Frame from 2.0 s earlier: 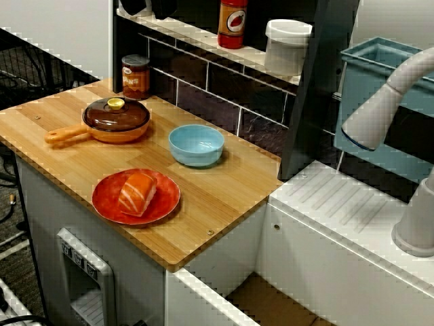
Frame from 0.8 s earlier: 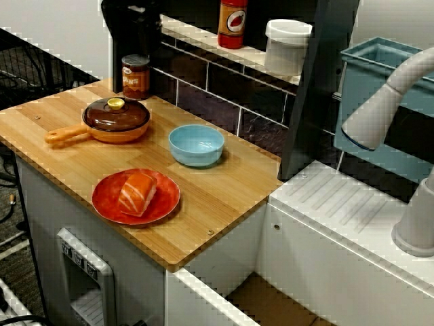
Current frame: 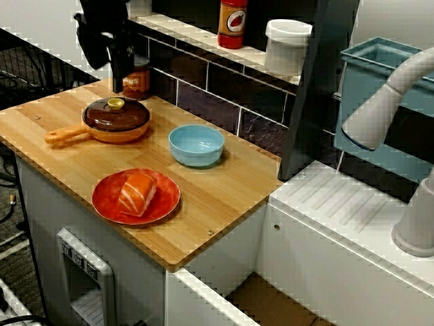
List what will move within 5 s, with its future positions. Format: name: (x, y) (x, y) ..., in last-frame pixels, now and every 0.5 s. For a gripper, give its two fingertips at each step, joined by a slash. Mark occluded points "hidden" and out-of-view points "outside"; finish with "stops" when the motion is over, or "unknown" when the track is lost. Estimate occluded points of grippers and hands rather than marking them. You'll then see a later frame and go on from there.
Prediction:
dark glass lid with yellow knob: (116, 114) (116, 114) (116, 114) (116, 114) (116, 114) (116, 114) (116, 114) (114, 110) (112, 105) (100, 101) (82, 97)
black robot gripper: (96, 68)/(122, 78) (104, 79)/(131, 90) (105, 84)/(131, 95) (101, 92)/(125, 103) (102, 95)/(126, 107) (103, 96)/(127, 107) (105, 101)/(130, 113) (104, 97)/(125, 107) (103, 93)/(120, 100) (92, 89)/(107, 95) (74, 85)/(88, 91)

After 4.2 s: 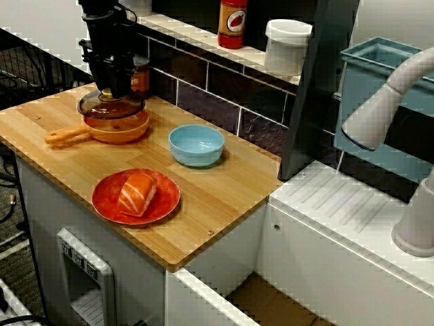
dark glass lid with yellow knob: (111, 103) (93, 99) (75, 95) (57, 91) (50, 97) (50, 107) (50, 113) stops
black robot gripper: (103, 91)/(118, 98) (85, 87)/(99, 94) (66, 83)/(81, 90) (48, 79)/(62, 86) (41, 84)/(56, 92) (39, 87)/(59, 94) (39, 88)/(63, 96) (48, 85)/(73, 94) (71, 81)/(97, 90) (100, 100)/(124, 116) (107, 115)/(130, 134)

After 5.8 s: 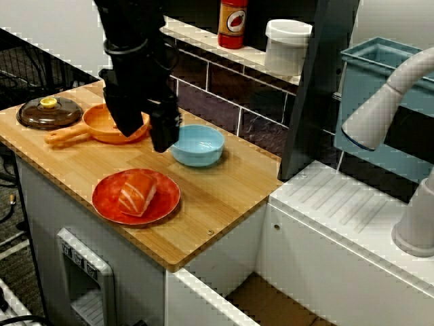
toy salmon sushi: (138, 194) (138, 194) (138, 194) (138, 194) (138, 194) (132, 181) (129, 134) (113, 79) (100, 62) (99, 68) (100, 80)
black robot gripper: (128, 135)/(161, 151) (131, 144)/(166, 161) (123, 153)/(157, 170) (124, 176)/(158, 194) (125, 187)/(162, 207) (126, 174)/(155, 191) (119, 126)/(152, 143) (106, 75)/(137, 88) (93, 57)/(121, 68) (90, 63)/(119, 74) (91, 76)/(119, 87)

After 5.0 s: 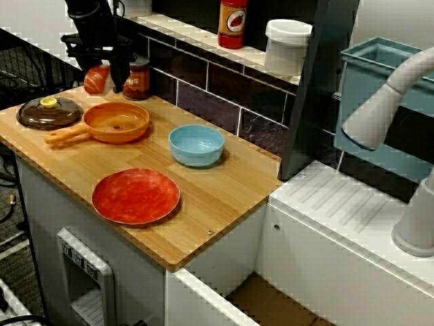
toy salmon sushi: (100, 80) (101, 93) (102, 102) (109, 112) (116, 118) stops
black robot gripper: (91, 76)/(119, 87) (93, 89)/(120, 99) (94, 97)/(121, 107) (93, 102)/(124, 108) (92, 103)/(125, 106) (88, 97)/(118, 101) (82, 93)/(107, 100) (75, 94)/(95, 105) (68, 99)/(83, 114) (61, 104)/(79, 121) (58, 110)/(77, 127)

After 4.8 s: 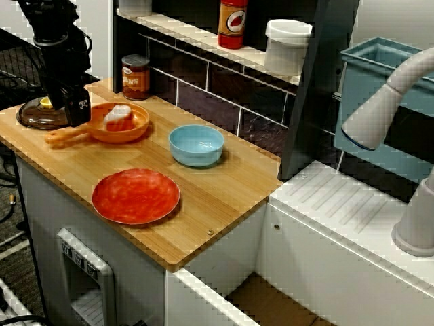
toy salmon sushi: (118, 119) (118, 119) (118, 119) (118, 119) (116, 117) (113, 115) (112, 114) (112, 112) (113, 108) (117, 103) (120, 98)
orange frying pan: (100, 124) (100, 124) (100, 124) (100, 124) (99, 123) (96, 121) (95, 121) (95, 118) (96, 114) (99, 110) (102, 105)
black robot gripper: (58, 109)/(77, 126) (58, 113)/(77, 130) (57, 123)/(77, 141) (57, 128)/(77, 146) (60, 130)/(74, 144) (62, 132)/(71, 140) (60, 131)/(69, 140) (60, 128)/(69, 136) (61, 123)/(70, 131) (64, 118)/(73, 126) (67, 113)/(76, 121)

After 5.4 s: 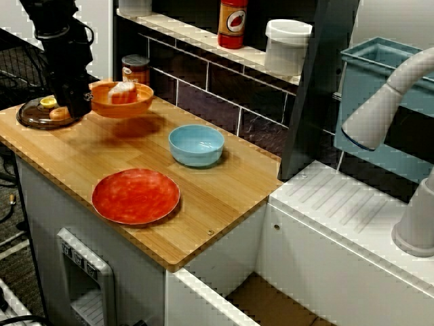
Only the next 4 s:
toy salmon sushi: (123, 94) (139, 78) (154, 66) (158, 79) (158, 98) (159, 116) (154, 127) (141, 129) (128, 131)
orange frying pan: (104, 101) (122, 84) (137, 71) (142, 84) (138, 104) (133, 125) (129, 138) (125, 137) (121, 136)
black robot gripper: (69, 109)/(78, 117) (87, 95)/(97, 103) (103, 85)/(113, 92) (109, 98)/(118, 105) (108, 110)/(116, 116) (107, 120)/(114, 126) (103, 122)/(113, 130) (95, 114)/(114, 126) (87, 105)/(114, 122)

